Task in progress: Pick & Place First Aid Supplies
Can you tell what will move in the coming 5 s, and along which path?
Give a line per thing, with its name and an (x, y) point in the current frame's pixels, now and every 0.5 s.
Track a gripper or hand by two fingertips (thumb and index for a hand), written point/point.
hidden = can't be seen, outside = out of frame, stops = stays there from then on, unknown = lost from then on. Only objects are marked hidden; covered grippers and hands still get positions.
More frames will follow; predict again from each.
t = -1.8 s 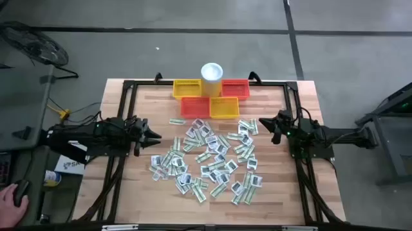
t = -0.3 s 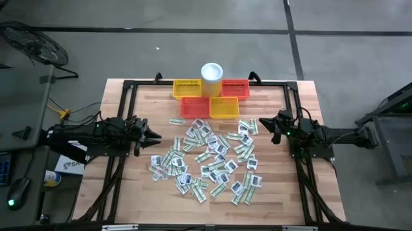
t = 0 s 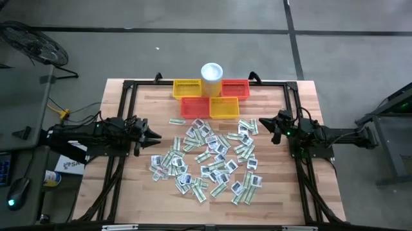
green-white bandage strip: (254, 126) (254, 126) (254, 126) (254, 126) (254, 126) (254, 126) (253, 126) (252, 122) (250, 119) (245, 106) (239, 85)
hand on the left: outside outside outside outside outside (262, 230)/(269, 228) (261, 230)/(268, 227) (263, 230)/(270, 228) (265, 230)/(272, 229) (268, 230)/(275, 229) (281, 230)/(290, 228)
robot's right gripper: (259, 120)/(259, 119) (259, 119)/(259, 119) (262, 109)/(262, 109) (252, 113)/(252, 113) (255, 119)/(255, 115) (254, 122)/(253, 117) (253, 123)/(253, 119) (254, 121)/(253, 120) (254, 116)/(254, 116) (248, 101)/(248, 101) (247, 85)/(247, 85)

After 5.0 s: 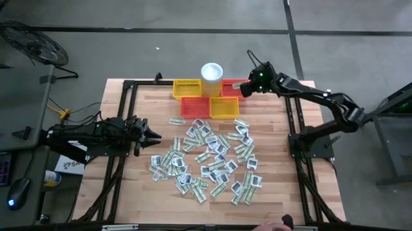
green-white bandage strip: (239, 85) (236, 87) (235, 94) stops
green-white bandage strip: (241, 123) (241, 123) (241, 123) (241, 123) (241, 123) (243, 122) (244, 121) (246, 117) (246, 103) (239, 90) (235, 89)
hand on the left: (281, 230)/(290, 228) (272, 227)/(281, 224) (272, 229)/(281, 225) outside outside outside outside outside outside (260, 229)/(268, 225) (253, 227)/(263, 223)
hand on the right: outside outside outside outside outside outside outside outside outside (273, 228)/(268, 216) (268, 222)/(262, 209)
robot's right gripper: (247, 85)/(247, 85) (241, 88)/(241, 88) (237, 93)/(241, 91) (251, 118)/(249, 113) (251, 126)/(249, 122) (249, 127)/(247, 123) (248, 125)/(248, 125) (251, 116)/(251, 116) (251, 105)/(251, 105) (244, 90)/(244, 90) (241, 87)/(240, 87)

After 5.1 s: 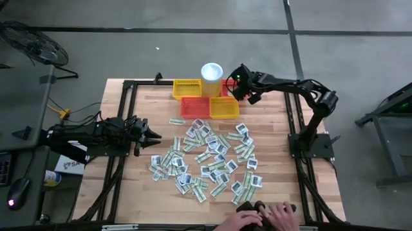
robot's right gripper: (241, 88)/(240, 87) (243, 90)/(244, 86) (242, 115)/(245, 112) (242, 129)/(244, 125) (239, 129)/(241, 125) (237, 129)/(240, 125) (237, 131)/(240, 127) (238, 131)/(241, 128) (240, 132)/(243, 128) (241, 131)/(241, 131) (239, 134)/(239, 134)

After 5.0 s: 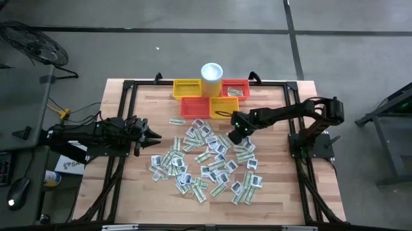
square blue-white wipe packet: hidden (237, 126) (233, 116) (230, 109) hidden (224, 110) stops
robot's right gripper: (239, 134)/(239, 134) (236, 129)/(236, 129) (231, 119)/(231, 119) (228, 108)/(228, 108) (228, 111)/(227, 109) (238, 118)/(239, 112) (247, 134)/(247, 129) (249, 139)/(249, 134) (249, 141)/(249, 136) (250, 138)/(250, 137) (251, 131)/(251, 131)

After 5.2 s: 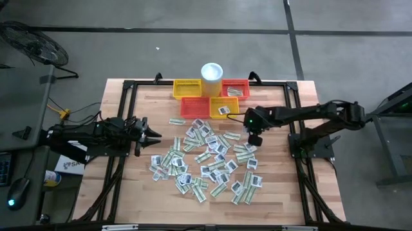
square blue-white wipe packet: (248, 130) (242, 123) (235, 112) (223, 100) (211, 98) (209, 101) (208, 103) (208, 105) (203, 99) (187, 86) (181, 83)
robot's left gripper: (162, 137)/(161, 141) (162, 127)/(162, 131) (160, 120)/(160, 124) (163, 114)/(164, 119) (183, 108)/(185, 112) (200, 102)/(204, 107) (205, 101)/(208, 106) (207, 106)/(207, 106) (199, 97)/(199, 97) (184, 85)/(184, 85) (180, 83)/(180, 83)
robot's right gripper: (250, 129)/(250, 129) (247, 123)/(247, 123) (238, 113)/(238, 113) (226, 99)/(226, 99) (215, 98)/(215, 98) (212, 102)/(212, 102) (211, 105)/(211, 105) (210, 107)/(210, 107) (212, 107)/(215, 102) (218, 108)/(224, 100) (220, 107)/(226, 99)

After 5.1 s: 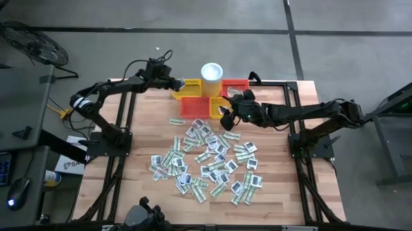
square blue-white wipe packet: (181, 83) (181, 85) (182, 90) stops
robot's left gripper: (181, 83)/(181, 83) (180, 84)/(181, 84) (181, 83)/(182, 84) (181, 88)/(182, 89) (178, 109)/(179, 111) (173, 122)/(174, 124) (162, 125)/(162, 127) (163, 130)/(164, 133) (164, 131)/(164, 133) (163, 133)/(163, 135) (162, 134)/(163, 136)
robot's right gripper: (220, 107)/(226, 99) (221, 107)/(227, 100) (223, 109)/(229, 101) (235, 123)/(241, 116) (248, 133)/(254, 127) (249, 143)/(255, 138) (249, 143)/(254, 138) (250, 143)/(254, 139) (247, 146)/(253, 141) (251, 144)/(254, 143) (251, 140)/(251, 140)

